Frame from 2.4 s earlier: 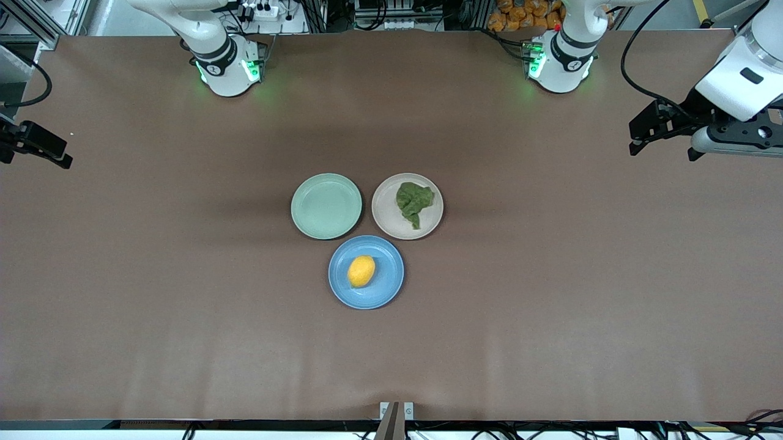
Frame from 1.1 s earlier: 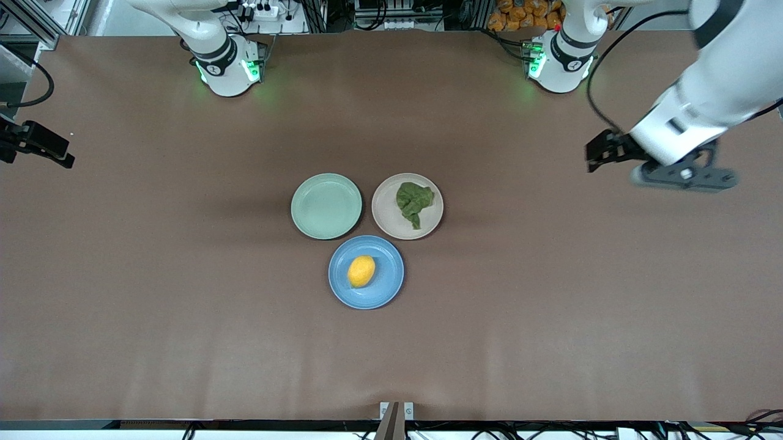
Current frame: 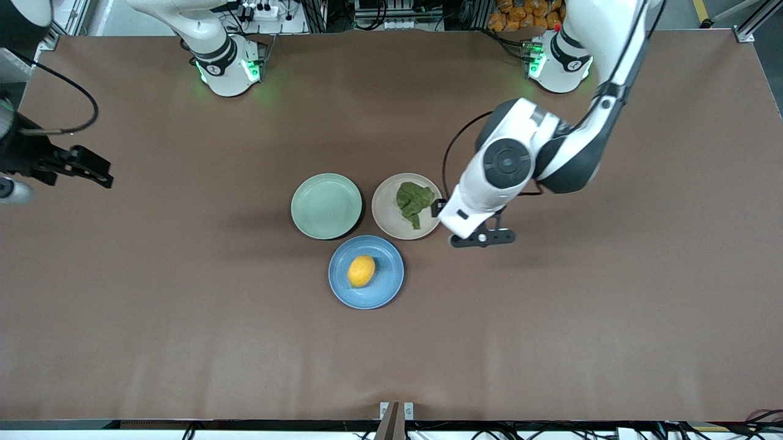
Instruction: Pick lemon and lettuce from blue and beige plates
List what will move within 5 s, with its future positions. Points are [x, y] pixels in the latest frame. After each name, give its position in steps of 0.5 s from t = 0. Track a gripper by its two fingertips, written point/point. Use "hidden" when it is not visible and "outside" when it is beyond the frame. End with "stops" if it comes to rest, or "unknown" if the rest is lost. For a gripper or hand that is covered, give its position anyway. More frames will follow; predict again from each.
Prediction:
yellow lemon: [361, 271] [361, 271] [361, 271] [361, 271] [361, 271] [361, 271] [361, 271] [360, 271] [345, 269] [312, 263] [279, 257]
robot's left gripper: [442, 216]/[479, 213] [411, 207]/[446, 203] [396, 200]/[428, 198] [394, 201]/[425, 201] [396, 202]/[426, 201] [396, 202]/[427, 201] [395, 199]/[425, 199] [402, 200]/[417, 200] [408, 200]/[409, 200] [411, 198]/[412, 198] [441, 220]/[443, 220]
robot's right gripper: [58, 181]/[110, 183] [134, 213]/[179, 222] [209, 246]/[246, 259] [271, 265]/[302, 280] [312, 264]/[341, 281] [326, 261]/[353, 277] [343, 258]/[369, 274] [350, 263]/[376, 278] [354, 268]/[372, 278] [343, 268]/[361, 280] [285, 262]/[307, 270]

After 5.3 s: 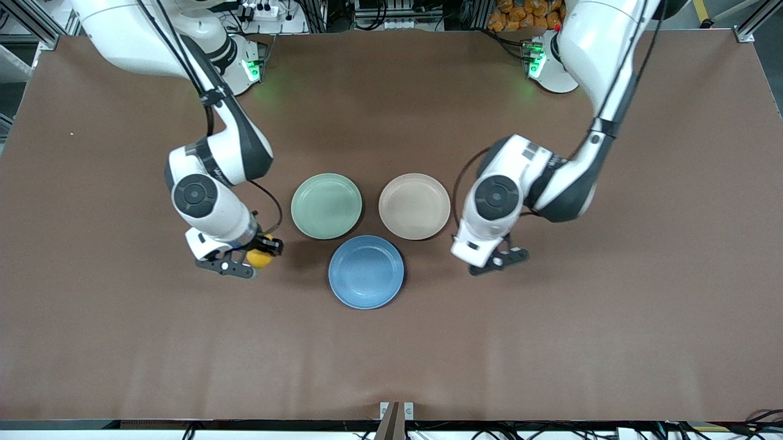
yellow lemon: [259, 253] [215, 236] [202, 239] [194, 246] [187, 250] stops
green lettuce leaf: hidden [560, 262] [566, 271] [572, 281] [577, 289] [580, 287] stops
robot's left gripper: [478, 242]/[479, 241] [547, 267]/[549, 266] [583, 272]/[585, 272] [568, 271]/[593, 270] [560, 266]/[598, 265] [561, 231]/[599, 228] [578, 199]/[617, 195] [597, 194]/[642, 191] [625, 149]/[677, 149] [632, 143]/[686, 145] [633, 148]/[686, 150]
robot's right gripper: [249, 247]/[272, 252] [205, 231]/[228, 231] [165, 241]/[189, 238] [177, 251]/[199, 248] [166, 254]/[200, 249] [137, 231]/[175, 227] [110, 198]/[154, 192] [60, 182]/[112, 178] [13, 173]/[69, 172] [10, 174]/[65, 174] [14, 179]/[68, 180]

